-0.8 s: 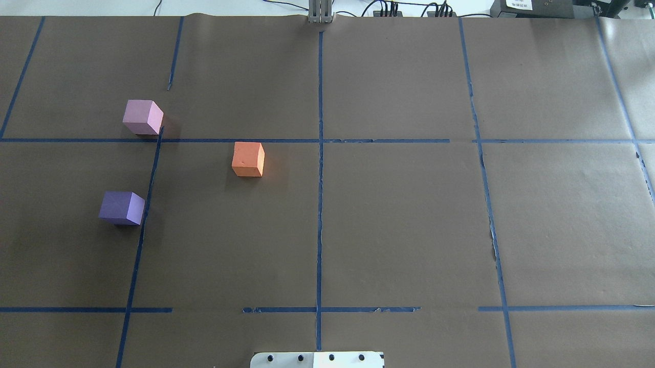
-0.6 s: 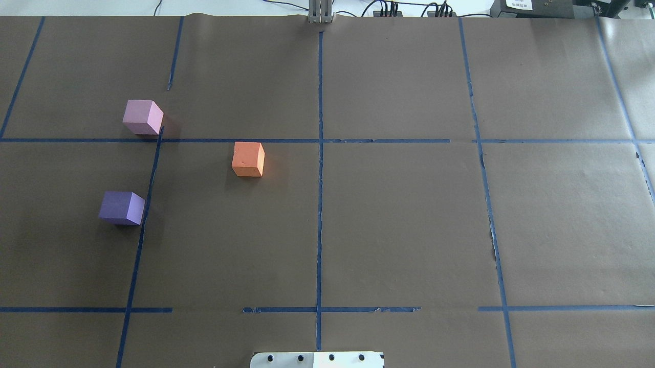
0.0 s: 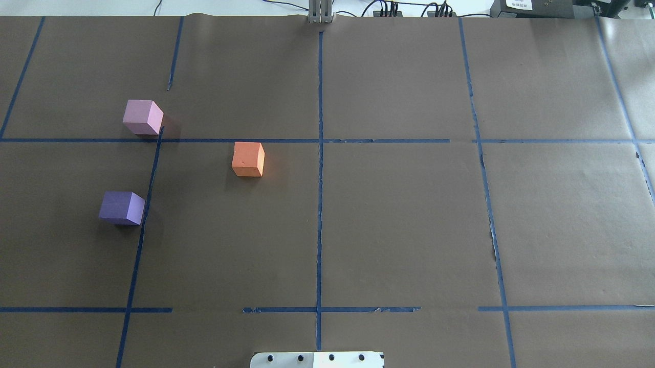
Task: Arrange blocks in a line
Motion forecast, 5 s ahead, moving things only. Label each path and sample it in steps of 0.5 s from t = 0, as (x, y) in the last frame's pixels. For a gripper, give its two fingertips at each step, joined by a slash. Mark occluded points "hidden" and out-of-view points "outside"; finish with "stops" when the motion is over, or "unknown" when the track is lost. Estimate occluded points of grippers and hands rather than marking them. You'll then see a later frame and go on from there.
orange block: (248, 159) (248, 159) (248, 159) (248, 159) (248, 159) (248, 159) (247, 159) (244, 159) (223, 152) (169, 149) (132, 150)
robot's left gripper: outside outside (53, 85)/(92, 91) (170, 120)/(209, 121) (214, 138)/(251, 139) (223, 152)/(259, 154) (223, 160)/(259, 160) (230, 165)/(258, 166) (210, 158)/(231, 158) (146, 149)/(166, 150) (122, 157)/(143, 159)

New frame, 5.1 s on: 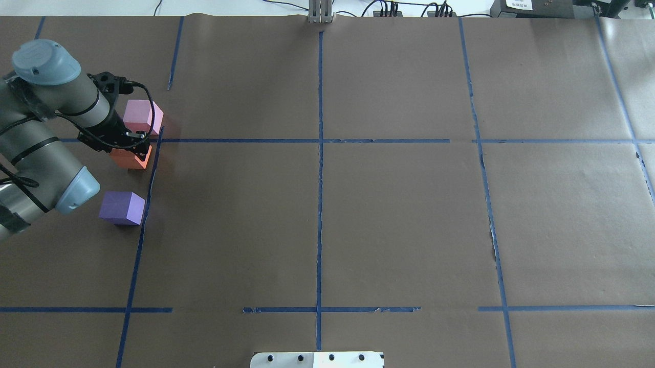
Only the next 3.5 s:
robot's left gripper: (122, 158)/(143, 159) (114, 156)/(149, 158) (61, 114)/(102, 117) outside outside outside outside outside

